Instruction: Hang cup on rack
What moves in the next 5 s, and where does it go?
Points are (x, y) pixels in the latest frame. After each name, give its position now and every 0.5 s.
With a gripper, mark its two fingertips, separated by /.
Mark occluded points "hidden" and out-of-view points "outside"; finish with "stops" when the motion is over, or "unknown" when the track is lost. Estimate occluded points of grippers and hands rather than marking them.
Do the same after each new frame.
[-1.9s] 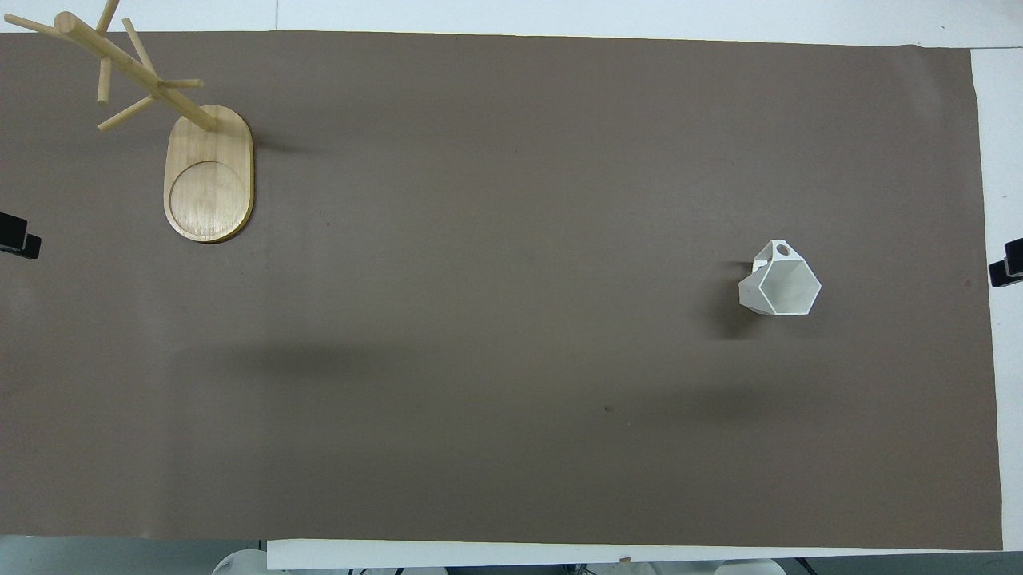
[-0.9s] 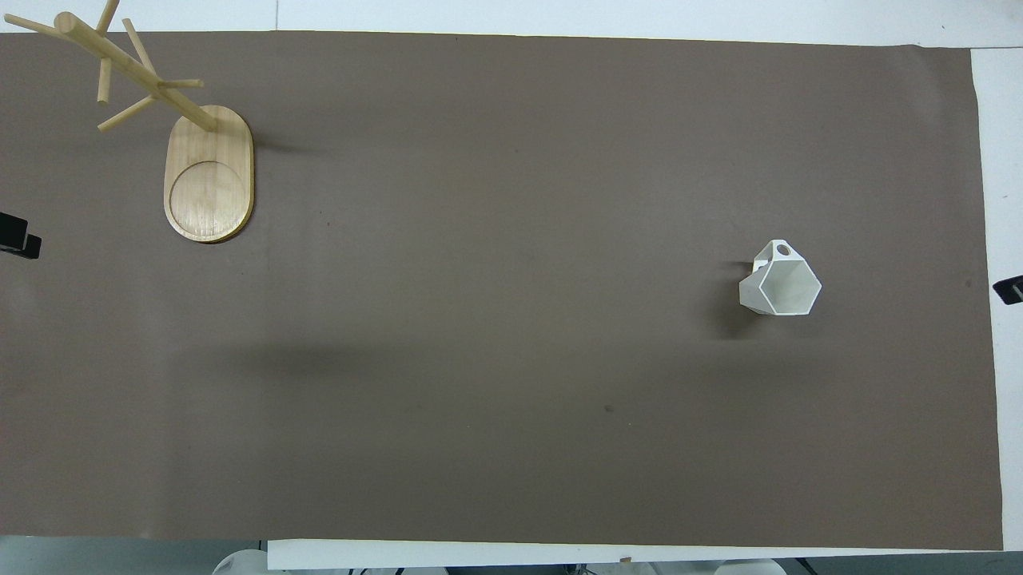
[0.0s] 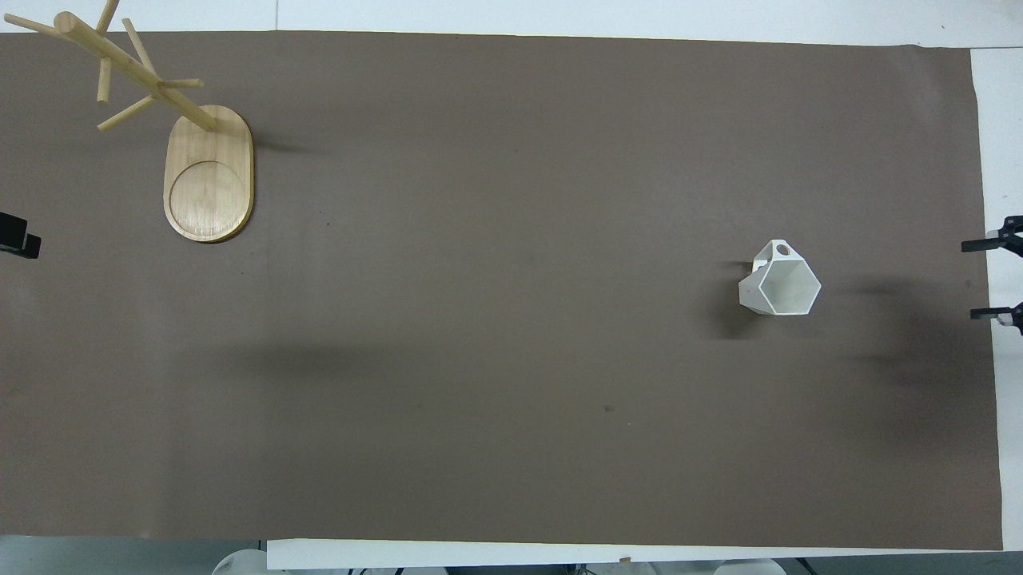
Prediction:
white faceted cup: (780, 281) (780, 281) (780, 281) (780, 281) (780, 281) (779, 279) (744, 253) (621, 213) (463, 212) (411, 236) (417, 233)
robot's left gripper: (27, 247)/outside (27, 247)/outside (27, 247)/outside (27, 247)/outside (27, 247)/outside (27, 247)/outside (27, 247)/outside (30, 247)/outside (93, 233)/(2, 235) (268, 218)/(187, 239) (347, 225)/(274, 253)
robot's right gripper: (962, 249)/(971, 311) (862, 251)/(871, 311) (818, 261)/(827, 319) (784, 258)/(790, 314) (769, 264)/(776, 321) (752, 261)/(757, 318) (735, 257)/(740, 304) (594, 186)/(593, 237) (440, 201)/(432, 253) (403, 225)/(396, 277) (408, 221)/(400, 273)

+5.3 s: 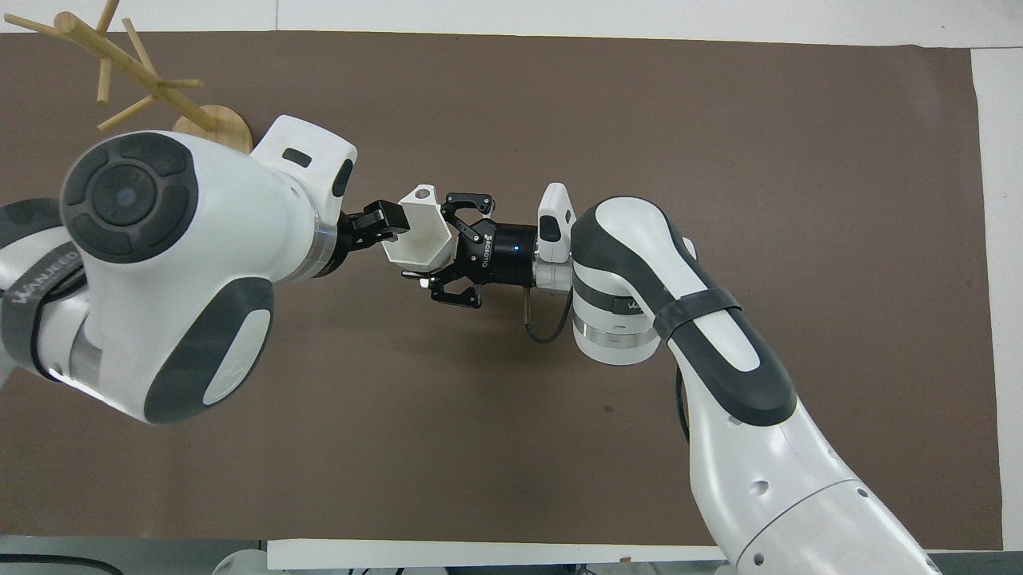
white faceted cup: (420, 232) (420, 232) (419, 231) (401, 219) (333, 172) (295, 152) (268, 133) (246, 117) (244, 100) (230, 100) (211, 104)
robot's left gripper: (382, 231)/(312, 258) (409, 232)/(354, 254) (394, 251)/(391, 252) (385, 245)/(383, 246) (298, 185)/(296, 187) (273, 175)/(271, 177) (259, 160)/(258, 161) (236, 141)/(235, 143) (235, 126)/(234, 127) (219, 125)/(218, 127) (200, 130)/(199, 133)
robot's right gripper: (410, 220)/(401, 272) (411, 220)/(402, 271) (410, 219)/(402, 271) (425, 206)/(413, 269) (570, 169)/(568, 233) (755, 184)/(764, 250) (877, 205)/(874, 277) (996, 221)/(958, 285) outside/(953, 279) outside/(950, 281) outside/(951, 281)

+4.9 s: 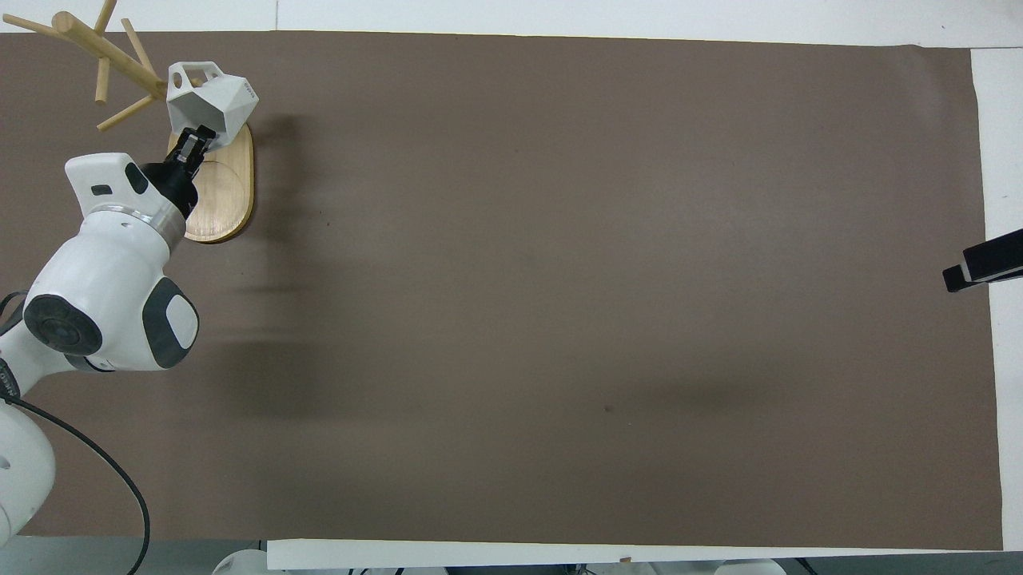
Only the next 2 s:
robot's left gripper: (203, 130)/(202, 132) (195, 120)/(181, 157) (147, 130)/(115, 188) (105, 201)/(26, 231) (43, 210)/outside
robot's right gripper: outside/(951, 281) outside/(956, 278) outside/(961, 265) outside/(976, 267) outside/(984, 268)

